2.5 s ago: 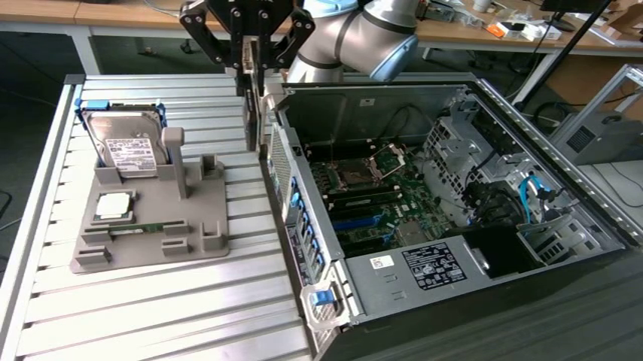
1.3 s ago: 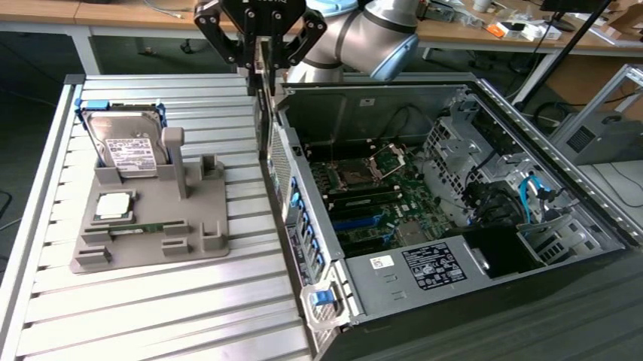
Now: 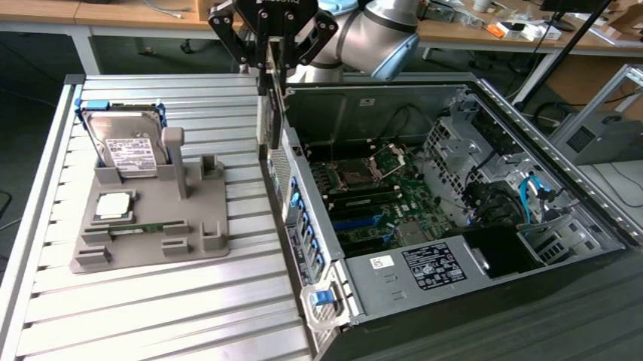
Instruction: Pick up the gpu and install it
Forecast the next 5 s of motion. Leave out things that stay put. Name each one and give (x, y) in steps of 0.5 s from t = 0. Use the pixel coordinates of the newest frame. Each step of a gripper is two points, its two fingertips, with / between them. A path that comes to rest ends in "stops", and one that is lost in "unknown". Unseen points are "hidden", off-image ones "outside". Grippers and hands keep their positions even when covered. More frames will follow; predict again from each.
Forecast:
graphics card: (274, 99) (277, 99) (280, 99) (282, 99) (286, 100) (290, 101) (293, 102) (297, 103) (301, 104) (304, 105) (308, 107)
gripper: (277, 89)/(263, 89) (280, 89)/(266, 89) (283, 89)/(269, 89) (285, 89)/(271, 89) (289, 89)/(275, 89) (292, 89)/(278, 89) (295, 89)/(282, 89) (299, 89)/(286, 89) (303, 90)/(289, 90) (306, 91)/(292, 91) (311, 93)/(298, 93)

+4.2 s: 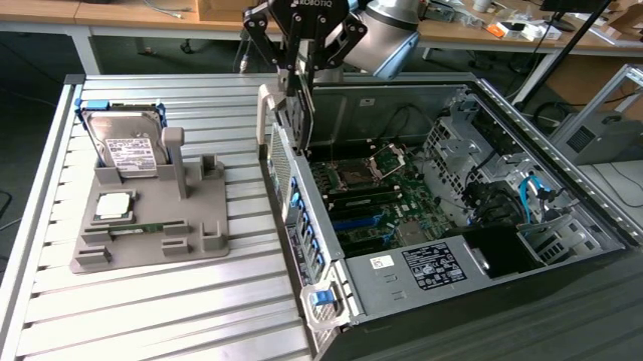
graphics card: (301, 104) (306, 106) (310, 107) (314, 109) (317, 110) (320, 111) (323, 112) (326, 113) (329, 114) (332, 116) (335, 117)
gripper: (304, 90)/(290, 90) (307, 92)/(294, 92) (314, 93)/(300, 93) (318, 94)/(304, 94) (322, 94)/(308, 94) (324, 95)/(311, 95) (327, 97)/(314, 97) (329, 99)/(316, 99) (332, 101)/(319, 101) (335, 103)/(322, 103) (338, 105)/(325, 105)

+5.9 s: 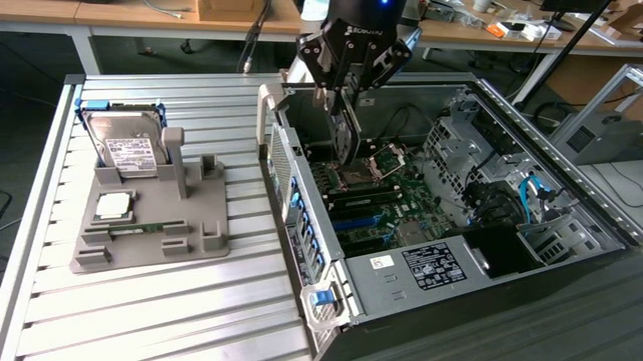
graphics card: (342, 120) (345, 121) (349, 122) (353, 123) (358, 124) (363, 125) (368, 126) (374, 127) (380, 128) (384, 130) (388, 131)
gripper: (345, 109)/(333, 109) (348, 110)/(336, 110) (351, 111)/(339, 111) (355, 112)/(343, 112) (360, 113)/(348, 113) (366, 114)/(354, 114) (371, 115)/(359, 115) (376, 115)/(365, 116) (381, 117)/(369, 117) (386, 118)/(374, 118) (390, 119)/(379, 119)

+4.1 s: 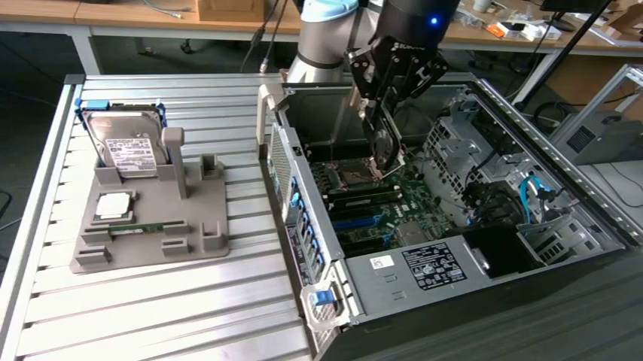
graphics card: (381, 128) (385, 130) (389, 132) (393, 133) (395, 133) (398, 135) (401, 136) (404, 139) (405, 143) (406, 147) (406, 151)
gripper: (382, 117)/(371, 117) (387, 118)/(375, 118) (391, 119)/(380, 119) (395, 121)/(384, 121) (398, 122)/(387, 123) (402, 124)/(391, 124) (406, 127)/(395, 127) (407, 129)/(397, 129) (408, 133)/(397, 133) (409, 139)/(398, 139) (409, 143)/(399, 143)

